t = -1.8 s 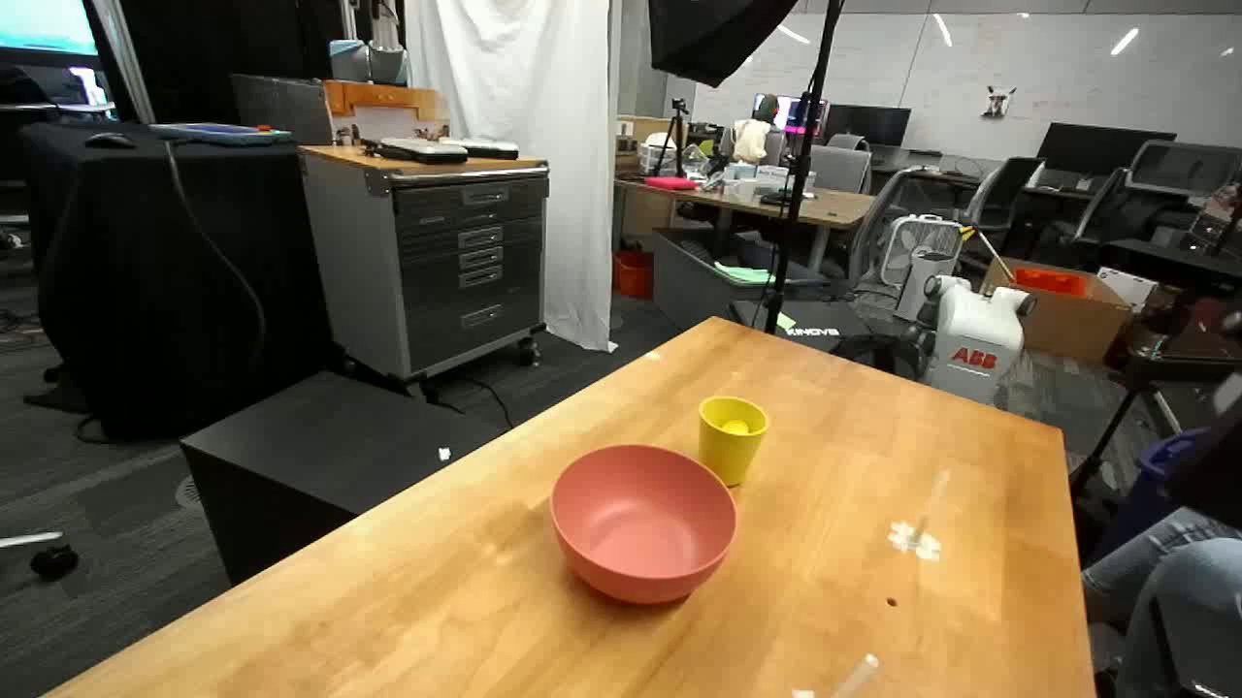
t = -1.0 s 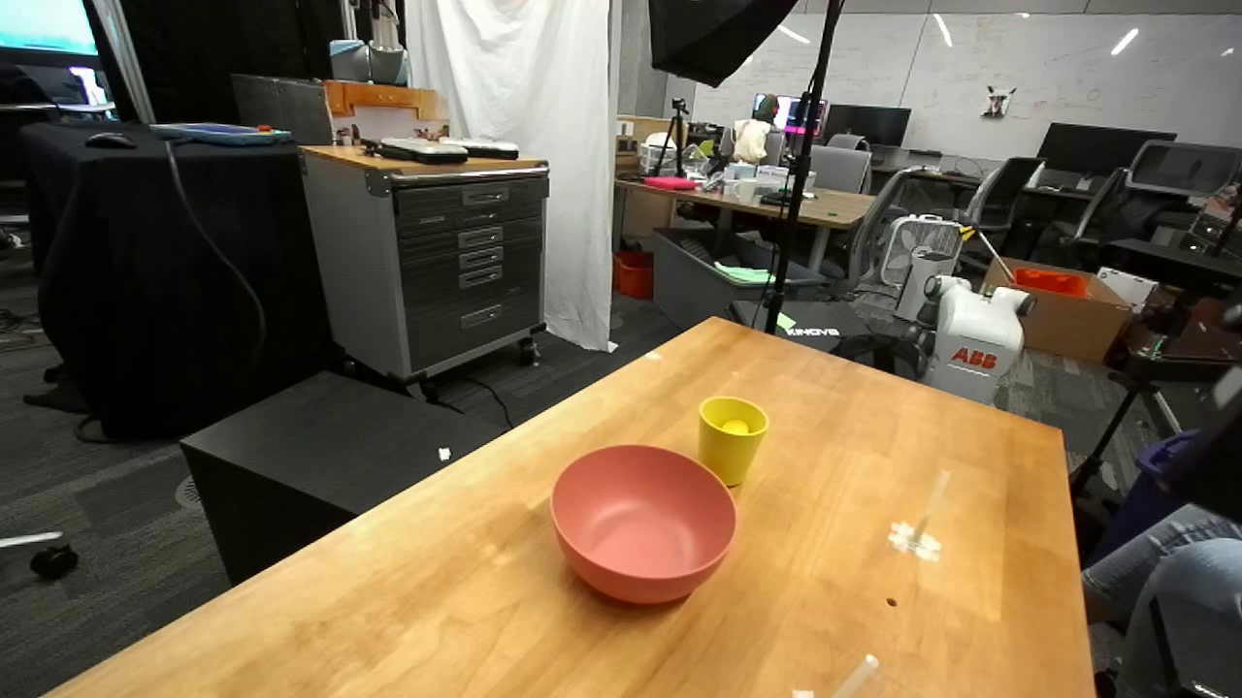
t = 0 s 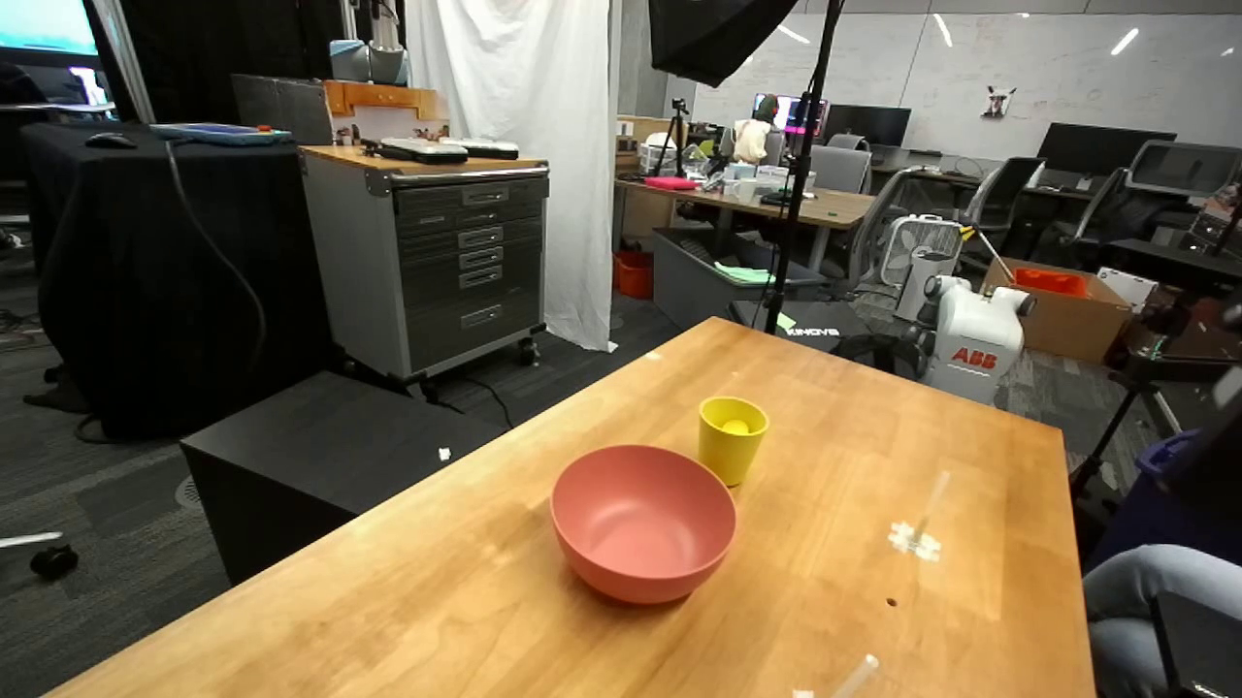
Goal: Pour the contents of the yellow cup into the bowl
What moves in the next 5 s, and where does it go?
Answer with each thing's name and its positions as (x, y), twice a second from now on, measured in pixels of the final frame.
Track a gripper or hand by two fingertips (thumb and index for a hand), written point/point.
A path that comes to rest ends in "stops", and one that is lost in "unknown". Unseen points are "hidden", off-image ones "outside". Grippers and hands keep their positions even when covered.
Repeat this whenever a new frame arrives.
human hand: outside (1221, 235)/(1219, 252) outside (1137, 231)/(1133, 244) (1138, 244)/(1131, 259) (1140, 269)/(1127, 286) (1142, 294)/(1123, 313) (1137, 320)/(1115, 337) (1120, 348)/(1100, 366) (1112, 370)/(1092, 386) (1115, 386)/(1093, 398)
gripper: (1198, 496)/outside (1198, 496)/outside (1166, 469)/outside (1019, 276)/(1060, 314) (902, 209)/(865, 203) (865, 207)/(810, 193) (857, 249)/(802, 237) (842, 284)/(786, 272) (826, 309)/(769, 300) (801, 348)/(743, 345) (786, 360)/(729, 358)

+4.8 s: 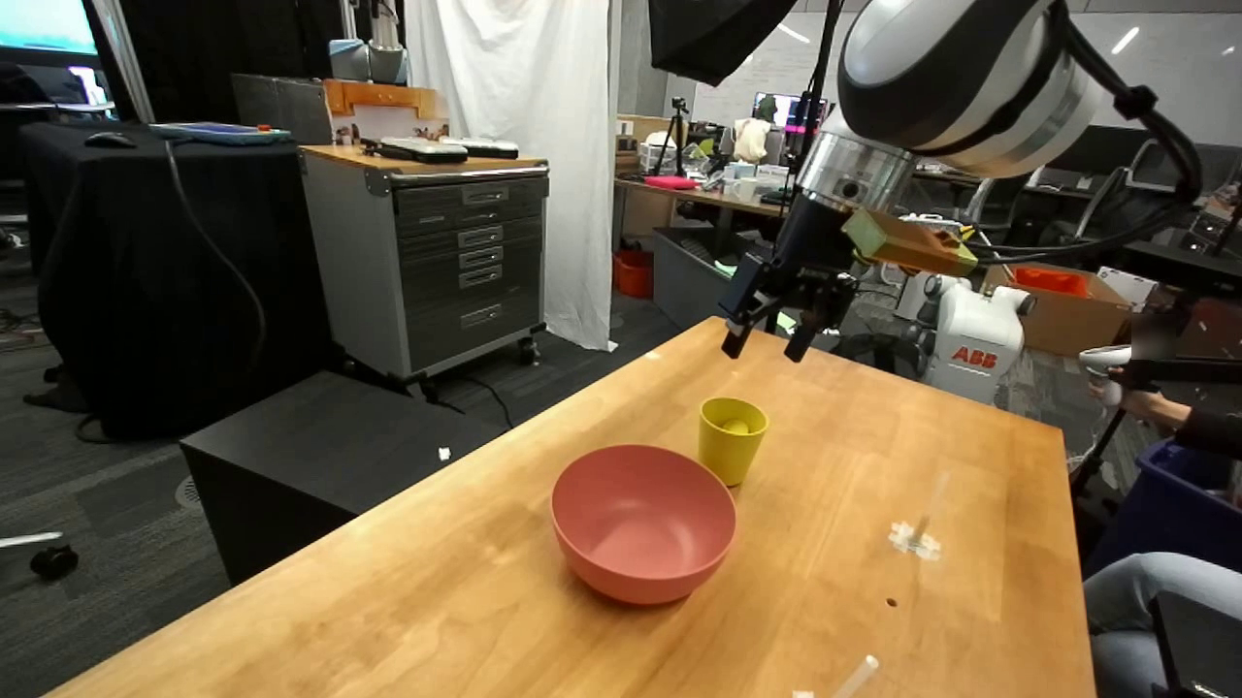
human hand: (1112, 382)/(1091, 394) (1120, 392)/(1097, 404) (1127, 403)/(1103, 414) (1135, 412)/(1111, 424) (1146, 417)/(1123, 430) (1154, 422)/(1132, 435) (1154, 421)/(1133, 436) (1153, 419)/(1132, 435) (1153, 417)/(1131, 433) (1157, 411)/(1135, 428) (1158, 404)/(1137, 421)
gripper: (790, 359)/(733, 357) (779, 365)/(722, 363) (768, 392)/(714, 396) (770, 406)/(716, 413) (774, 404)/(720, 410) (783, 409)/(730, 415) (779, 423)/(737, 428) (759, 438)/(749, 439) (754, 443)/(742, 444) (772, 443)/(728, 450) (776, 434)/(722, 443)

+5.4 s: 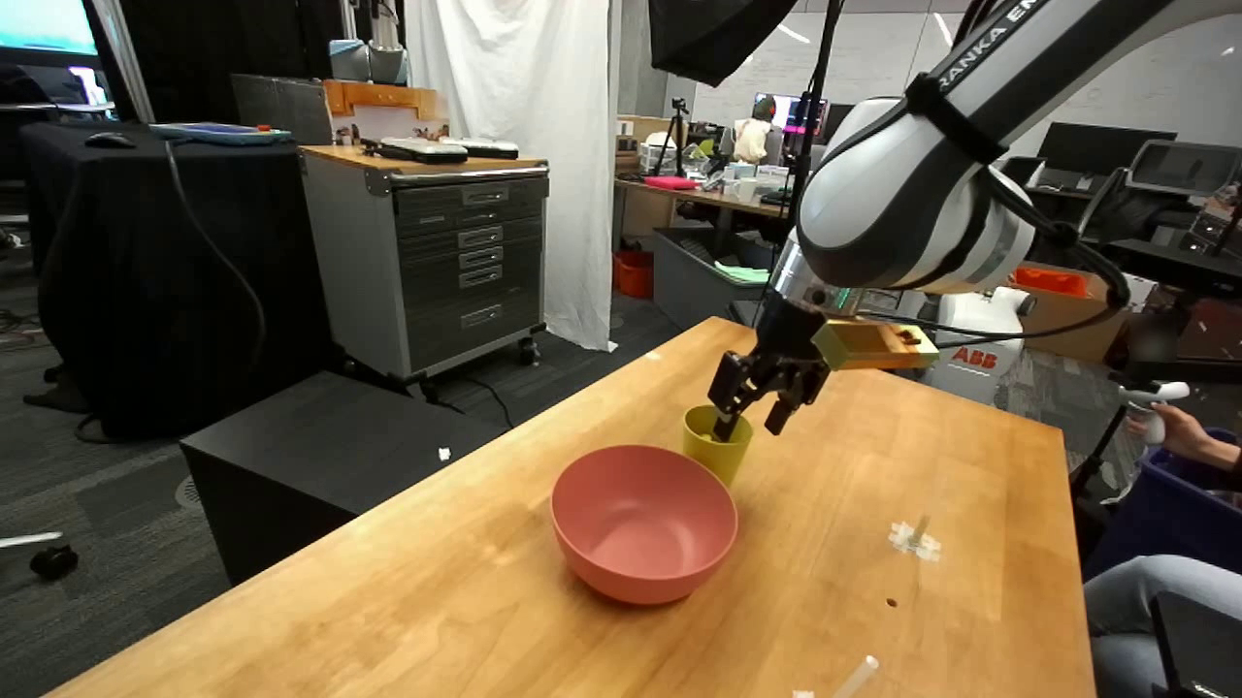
yellow cup: (714, 448) (718, 448) (722, 448) (732, 436) (743, 425) (725, 386) (736, 319) (732, 335) (717, 365) (714, 357) hidden
yellow and white chips: (714, 452) (718, 452) (722, 452) (732, 440) (745, 430) (725, 394) (736, 329) (732, 345) (719, 376) (714, 370) hidden
human hand: (1155, 407)/(1133, 425) (1155, 404)/(1133, 423) (1159, 388)/(1133, 403) (1166, 380)/(1141, 390) (1131, 353)/(1106, 366) (1126, 315)/(1097, 330) (1103, 334)/(1093, 350) (1095, 352)/(1083, 363) (1085, 355)/(1076, 368) (1070, 359)/(1070, 375) (1058, 367)/(1063, 384)
gripper: (771, 431)/(723, 437) (753, 442)/(737, 444) (745, 443)/(741, 443) (755, 426)/(752, 427) (766, 408)/(763, 410) (748, 372)/(744, 373) (764, 293)/(759, 295) (761, 310)/(757, 313) (750, 343)/(745, 347) (759, 332)/(754, 336) (756, 341)/(751, 345)

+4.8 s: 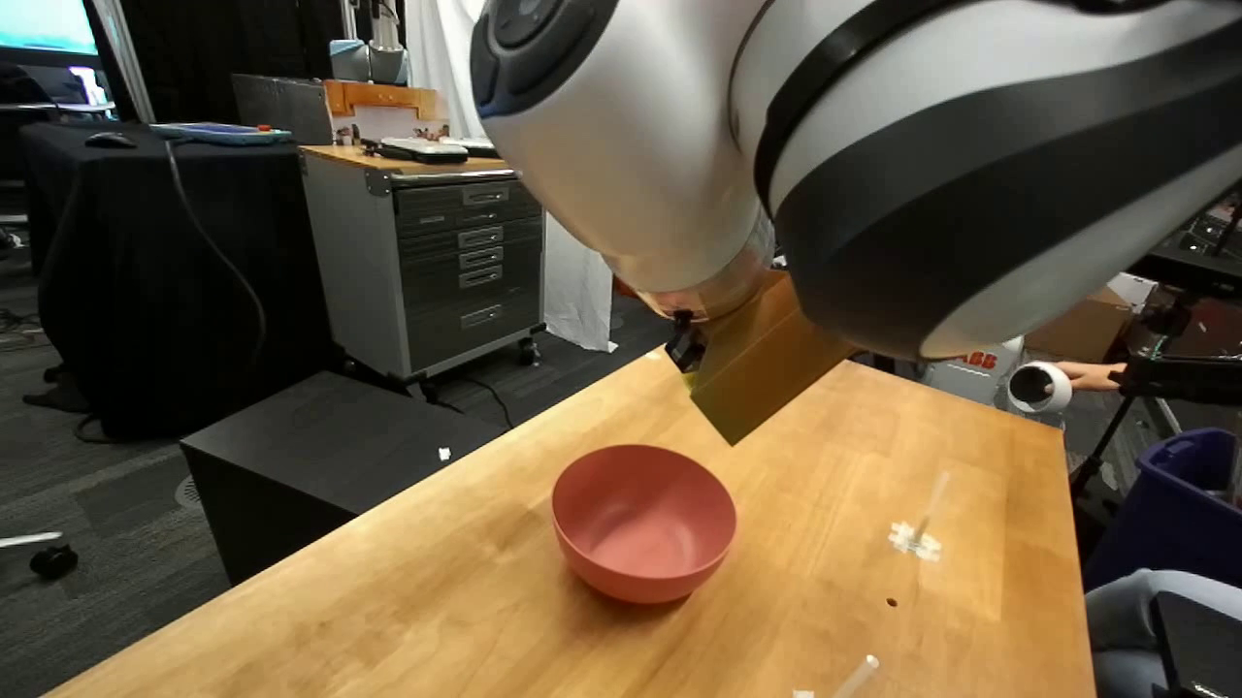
yellow cup: hidden hidden hidden hidden hidden (749, 345) (760, 341) (777, 334) (787, 325) (793, 315) (804, 298)
human hand: (1060, 364)/(1065, 382) (1054, 371)/(1059, 386) (1021, 374)/(1048, 390) (1014, 391)/(1044, 406) (1024, 404)/(1041, 418) (1059, 407)/(1066, 417) outside outside outside outside outside
gripper: (758, 336)/(753, 340) (753, 340)/(748, 344) (757, 325)/(752, 330) (758, 316)/(754, 321) (754, 336)/(750, 340) (757, 333)/(753, 338) (766, 318)/(762, 323) (778, 305)/(774, 310) (785, 295)/(781, 300) (793, 283)/(790, 288) (802, 267)/(799, 272)

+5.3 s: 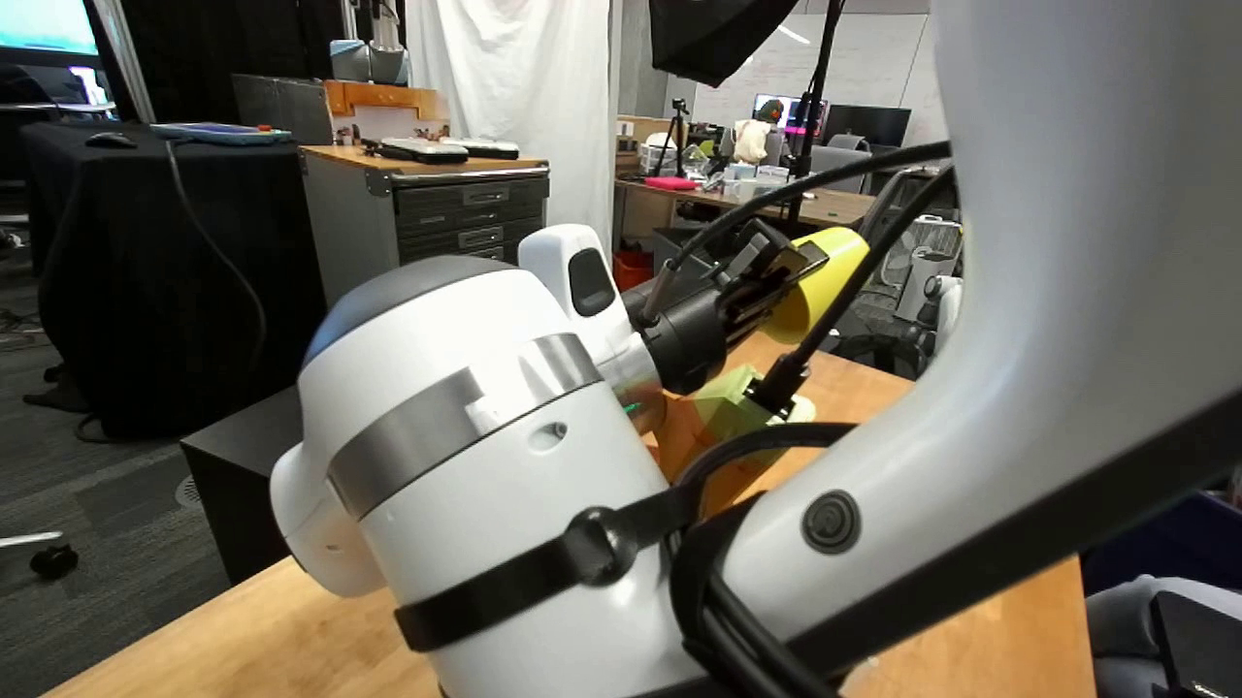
yellow cup: (813, 283) (811, 281) hidden hidden hidden hidden hidden (712, 421) (714, 431) (718, 444) (724, 450)
human hand: outside outside outside outside (1138, 338)/(1121, 355) (1142, 356)/(1119, 371) (1147, 374)/(1117, 387) (1155, 386)/(1123, 399) (1162, 395)/(1135, 411) (1163, 405)/(1137, 422) (1165, 410)/(1138, 426)
gripper: (813, 250)/(809, 256) (808, 246)/(805, 252) (763, 294)/(760, 299) (737, 326)/(734, 331) (744, 327)/(741, 332) (759, 328)/(755, 332) (738, 376)/(734, 379) (733, 404)/(729, 407) (739, 416)/(735, 417) (743, 439)/(739, 440) (754, 453)/(750, 454)

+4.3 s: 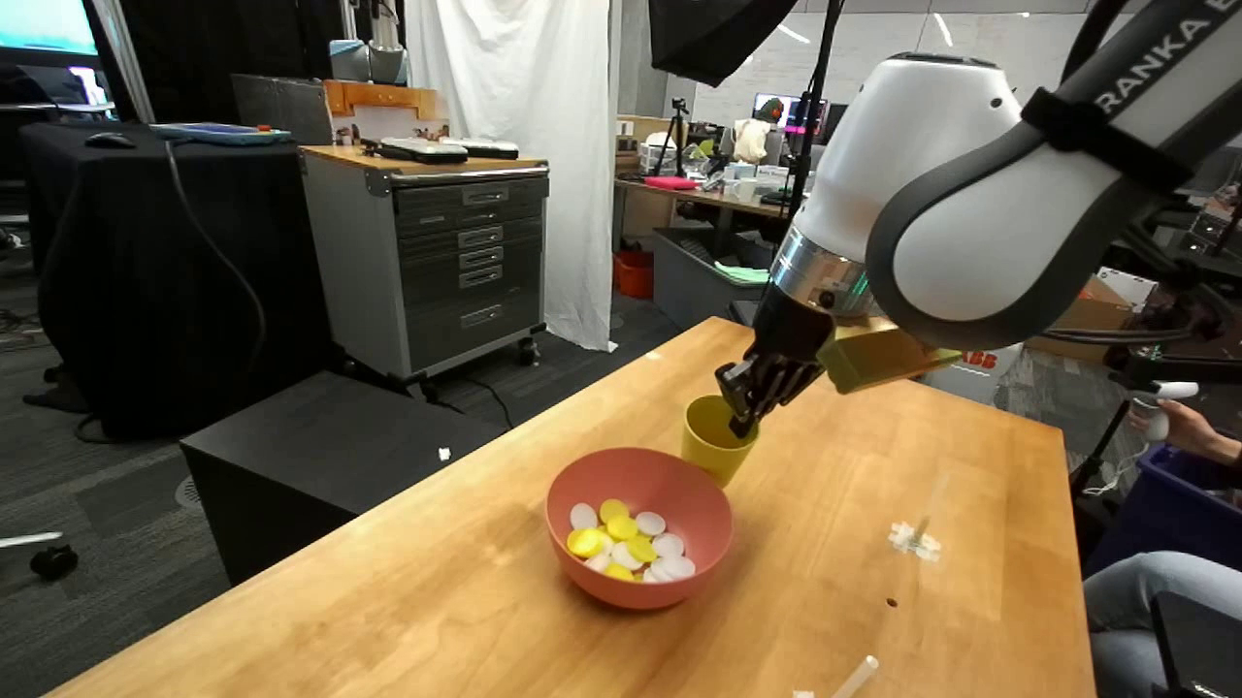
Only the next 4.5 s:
yellow cup: (716, 442) (722, 448) (728, 454) stops
human hand: (1162, 403)/(1137, 421) (1164, 409)/(1138, 425) (1166, 414)/(1139, 429) (1168, 417)/(1139, 431) (1170, 396)/(1146, 413) (1186, 384)/(1170, 395) (1187, 350)/(1170, 362) (1191, 345)/(1179, 361) (1198, 374)/(1198, 394) (1203, 394)/(1211, 417)
gripper: (741, 431)/(737, 432) (749, 448)/(745, 449) (761, 456)/(757, 457) (775, 456)/(753, 460) (788, 450)/(740, 459) (768, 411)/(717, 417) (776, 393)/(716, 404) (812, 423)/(758, 455) (833, 440)/(783, 480) (833, 440)/(783, 480)

